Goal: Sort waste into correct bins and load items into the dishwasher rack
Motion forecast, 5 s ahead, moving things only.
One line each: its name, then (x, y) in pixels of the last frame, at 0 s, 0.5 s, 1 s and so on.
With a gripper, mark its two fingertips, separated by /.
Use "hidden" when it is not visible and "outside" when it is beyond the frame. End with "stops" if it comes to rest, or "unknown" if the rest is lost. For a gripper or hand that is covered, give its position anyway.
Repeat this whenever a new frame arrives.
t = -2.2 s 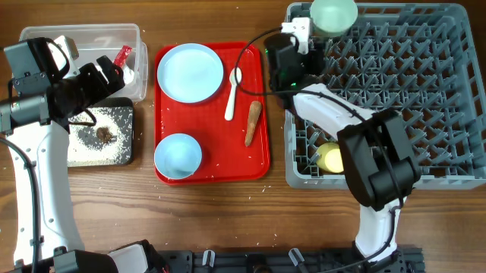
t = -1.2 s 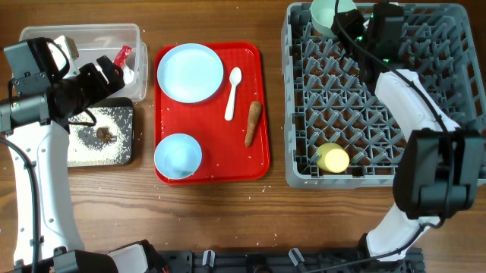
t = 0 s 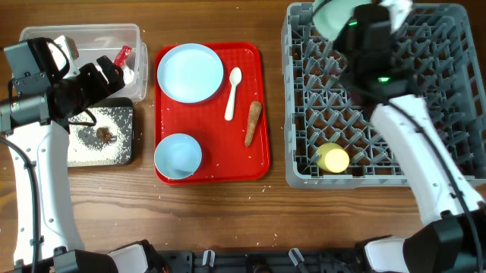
pale green bowl: (339, 17) (339, 18) (333, 20) (326, 20) (324, 20) (311, 43) (306, 52) stops
light blue bowl: (178, 156) (178, 156) (178, 156) (178, 156) (178, 156) (178, 156) (178, 156) (178, 156) (180, 153) (227, 124) (306, 96)
robot's right gripper: (364, 25)/(365, 25) (362, 22)/(362, 22) (345, 19)/(345, 19) (342, 19)/(342, 19) (332, 29)/(342, 25) (299, 29)/(325, 23) (233, 58)/(267, 46) (185, 139)/(208, 136) (200, 152)/(201, 152) (235, 127)/(235, 127) (338, 104)/(339, 105)

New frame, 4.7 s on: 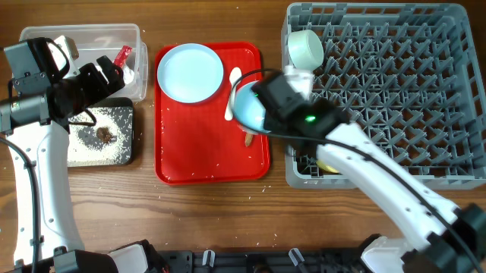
light blue bowl: (257, 107) (338, 88) (339, 80) (335, 84) (314, 101) (308, 107) stops
light blue plate: (190, 73) (190, 73) (190, 73) (190, 73) (190, 73) (190, 73) (190, 73) (188, 81) (209, 65) (273, 49) (359, 52)
robot's right gripper: (285, 111)/(285, 111) (358, 97)/(359, 97) (348, 77)/(349, 77) (339, 76)/(341, 75) (301, 100)/(318, 78) (207, 86)/(242, 64) (211, 80)/(228, 83) (218, 83)/(223, 84) (233, 86)/(233, 86) (336, 41)/(336, 41) (408, 35)/(408, 35)

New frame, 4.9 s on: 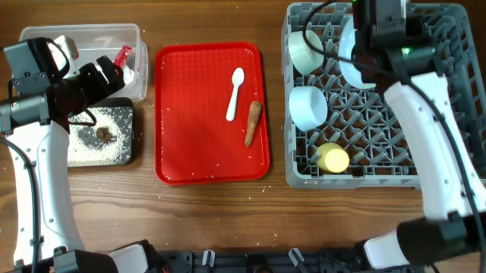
light blue plate: (360, 50) (355, 62) stops
white plastic spoon: (235, 94) (235, 94) (235, 94) (235, 94) (235, 94) (235, 94) (235, 94) (235, 94) (233, 97) (242, 104) (266, 117)
robot's left gripper: (87, 90)/(121, 71) (87, 90)/(121, 71) (87, 90)/(121, 71) (87, 90)/(121, 71) (87, 89)/(121, 70) (175, 64)/(211, 64) (223, 80)/(250, 86) (230, 88)/(238, 89) (232, 89)/(232, 90) (240, 95)/(240, 95) (291, 130)/(291, 130)
robot's right gripper: (409, 32)/(409, 32) (370, 50)/(391, 40) (334, 45)/(380, 43) (238, 53)/(275, 52) (234, 57)/(271, 59) (291, 43)/(330, 52) (337, 52)/(380, 65) (335, 53)/(378, 66) (333, 54)/(376, 66) (330, 55)/(372, 66) (348, 51)/(391, 64)

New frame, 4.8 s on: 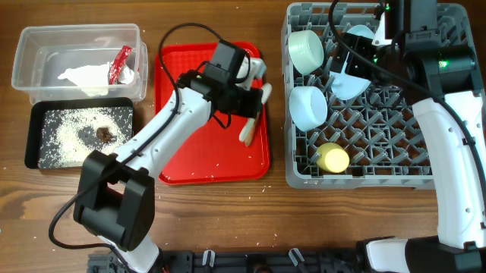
white plastic spoon: (255, 112) (279, 122) (303, 132) (314, 137) stops
brownish carrot: (253, 123) (253, 123) (253, 123) (253, 123) (252, 122) (219, 126) (160, 134) (108, 141) (105, 148) stops
robot's left gripper: (261, 107)/(261, 107) (316, 134)/(316, 135) (308, 114)/(328, 140) (250, 116)/(250, 116) (241, 111)/(262, 115) (239, 114)/(242, 114) (103, 110)/(105, 106) (95, 151)/(98, 130) (94, 158)/(98, 123) stops
robot's right gripper: (335, 54)/(378, 65) (349, 52)/(392, 66) (349, 52)/(392, 66) (349, 53)/(392, 66) (349, 55)/(392, 68) (349, 56)/(392, 68) (348, 56)/(392, 69) (347, 58)/(390, 70) (378, 84)/(429, 96) (403, 132)/(460, 142) (365, 111)/(415, 103)

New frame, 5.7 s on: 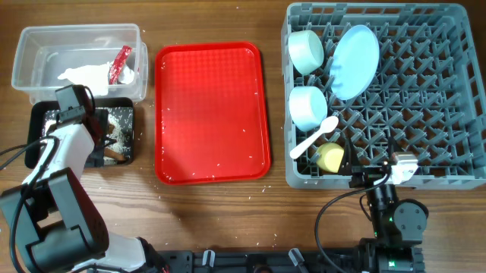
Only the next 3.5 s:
robot's left gripper: (93, 158)/(97, 123) (93, 158)/(97, 123) (79, 139)/(84, 102) (116, 136)/(155, 130) (122, 142)/(163, 141) (128, 144)/(168, 145) stops

